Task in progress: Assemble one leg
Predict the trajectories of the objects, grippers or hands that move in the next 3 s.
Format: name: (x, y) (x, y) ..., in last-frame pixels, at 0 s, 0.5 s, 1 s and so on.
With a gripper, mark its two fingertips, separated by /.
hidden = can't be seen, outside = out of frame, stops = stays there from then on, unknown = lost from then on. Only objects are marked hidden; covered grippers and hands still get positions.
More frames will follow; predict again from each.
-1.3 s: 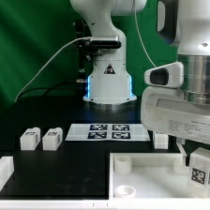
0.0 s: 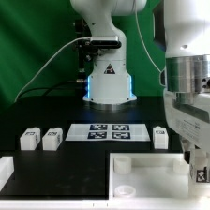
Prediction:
gripper: (191, 163)/outside (180, 164)/outside (179, 166)/outside (187, 166)/outside (192, 164)/(208, 169) (204, 165)/(205, 173) (203, 162)/(202, 177)

